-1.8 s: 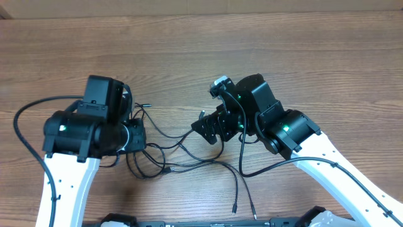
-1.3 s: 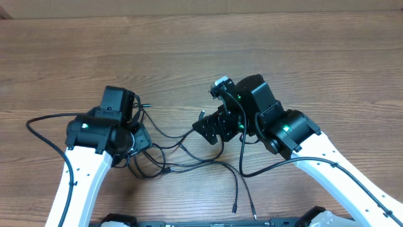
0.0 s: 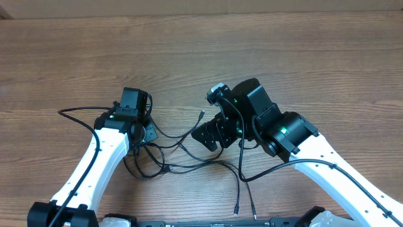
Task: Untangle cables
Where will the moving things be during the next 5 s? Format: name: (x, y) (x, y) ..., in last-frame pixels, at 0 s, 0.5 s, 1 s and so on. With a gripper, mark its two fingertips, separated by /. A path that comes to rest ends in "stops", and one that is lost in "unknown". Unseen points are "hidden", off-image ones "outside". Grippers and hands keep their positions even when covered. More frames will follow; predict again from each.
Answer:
black USB cable 1: (180, 154) (170, 131) (141, 110) (123, 82) (121, 88) (133, 89) (139, 93) (146, 93) (158, 94) (176, 97) (196, 105)
black cable with silver plugs: (164, 150) (164, 144) (166, 137) (167, 133) (168, 133) (171, 134) stops
black USB cable 2: (173, 146) (165, 130) (140, 111) (129, 100) (129, 103) (137, 104) (141, 106) (145, 106) (151, 106) (158, 107) (159, 108)
robot's left gripper: (141, 137)/(141, 137) (137, 111)/(137, 111) (126, 87)/(126, 87) (114, 69)/(114, 69) (118, 73)/(118, 73) (132, 73)/(132, 73) (139, 75)/(139, 75) (146, 73)/(146, 73) (148, 73)/(148, 73) (138, 76)/(159, 76) (130, 81)/(158, 81)
robot's right gripper: (194, 135)/(215, 119) (189, 151)/(207, 134) (182, 151)/(201, 131) (179, 142)/(200, 121) (166, 131)/(185, 106) (163, 139)/(177, 112) (159, 135)/(171, 113) (163, 125)/(166, 120) (161, 127)/(167, 116) (162, 117)/(162, 117) (177, 93)/(177, 93)

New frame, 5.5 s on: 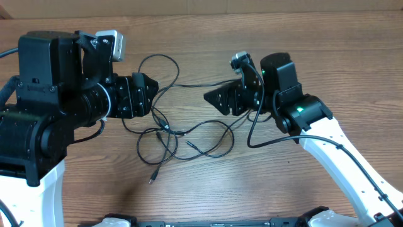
robot's right gripper: (207, 97)/(221, 90) (221, 107)/(240, 104) (232, 110)/(255, 108) (239, 113)/(261, 113) (246, 116)/(247, 116) (228, 111)/(245, 112) (233, 107)/(253, 111) (236, 108)/(251, 111) (239, 113)/(246, 115) (235, 110)/(257, 114) (266, 105)/(290, 110)

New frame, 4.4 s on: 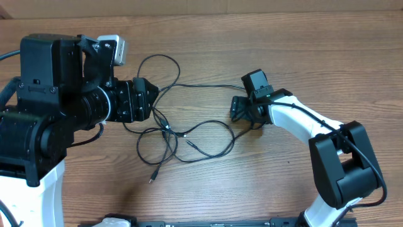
black USB cable 1: (207, 116) (212, 116) (216, 117) (213, 117) (211, 115) (211, 115) (213, 116) (213, 116) (212, 107) (210, 92) (201, 72)
robot's right gripper: (233, 110)/(255, 114) (260, 106)/(285, 110) (267, 105)/(286, 108) (270, 108)/(270, 108) (249, 78)/(249, 78) (235, 52)/(239, 49) (251, 77)/(274, 76) (247, 102)/(266, 101) (256, 105)/(256, 105) (234, 67)/(234, 67) (227, 33)/(227, 33)

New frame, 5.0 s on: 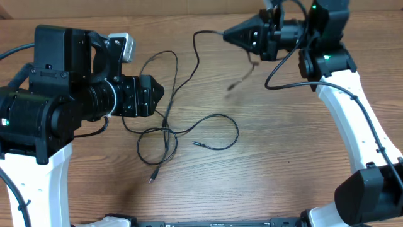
black USB cable 1: (201, 72) (273, 53) (346, 52) (379, 72) (384, 84) (389, 88) (393, 91) stops
black USB cable 2: (160, 105) (173, 104) (179, 102) stops
robot's left gripper: (134, 90)/(163, 92) (134, 91)/(163, 94) (136, 83)/(165, 87) (142, 80)/(170, 81) (172, 71)/(193, 73) (180, 72)/(201, 75) (180, 72)/(201, 75) (160, 86)/(183, 93) (129, 125)/(155, 137) (117, 143)/(146, 157) (117, 147)/(146, 163)
robot's right gripper: (227, 33)/(227, 33) (319, 8)/(319, 8) (399, 1)/(399, 1) outside outside outside (352, 33)/(383, 38) (263, 63)/(289, 58) (202, 108)/(226, 95) (170, 142)/(195, 128) (171, 144)/(190, 140)

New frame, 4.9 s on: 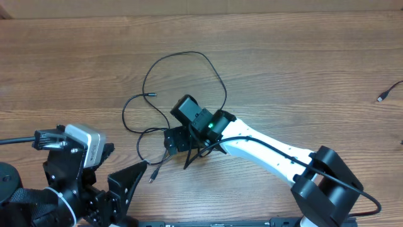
black cable with silver plugs: (175, 132) (175, 133) (174, 134) (173, 134) (179, 130) (190, 123) (199, 105) (197, 105) (195, 113) stops
black USB cable 2: (180, 101) (180, 101) (180, 101) (180, 101) (184, 97) (188, 94) (191, 95) (195, 101) (197, 107) (198, 110) (199, 110)
robot's left gripper: (116, 147)/(146, 163) (116, 147)/(146, 163) (120, 149)/(149, 166) (121, 149)/(150, 167) (121, 149)/(151, 167) (113, 145)/(146, 163) (112, 127)/(146, 137) (153, 108)/(176, 122) (173, 112)/(182, 120) (173, 110)/(184, 122) (171, 109)/(183, 121)
robot's right gripper: (168, 145)/(193, 139) (177, 149)/(191, 149) (170, 149)/(180, 149) (172, 152)/(172, 152) (185, 130)/(185, 130) (191, 93)/(191, 93) (204, 73)/(204, 73) (202, 82)/(202, 82) (186, 88)/(186, 88) (184, 91)/(184, 91) (199, 88)/(199, 88)

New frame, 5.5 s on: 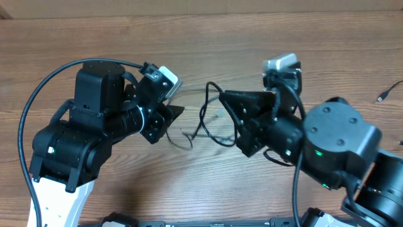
black cable with silver plugs: (214, 118) (207, 115) (198, 114) (189, 112) (190, 113) (205, 104) (220, 95) (216, 86) (216, 90) (226, 89) (224, 89)
black USB cable 2: (198, 117) (199, 118) (197, 121) (196, 124) (196, 123) (200, 123) (203, 122) (203, 122) (207, 120) (212, 119) (212, 119)
robot's left gripper: (170, 97)/(182, 109) (172, 97)/(185, 110) (171, 99)/(184, 112) (173, 101)/(186, 115) (178, 108)/(181, 111) (178, 109)/(178, 109) (175, 107)/(180, 113) (179, 99)/(186, 103) (183, 98)/(189, 102) (187, 97)/(198, 103) (190, 98)/(201, 101)
robot's right gripper: (225, 96)/(225, 96) (217, 87)/(217, 87) (218, 81)/(218, 81) (191, 79)/(191, 79) (185, 83)/(185, 83) (205, 78)/(205, 78) (224, 52)/(224, 52) (224, 46)/(224, 46) (230, 45)/(230, 45) (231, 47)/(231, 47) (225, 48)/(225, 48)

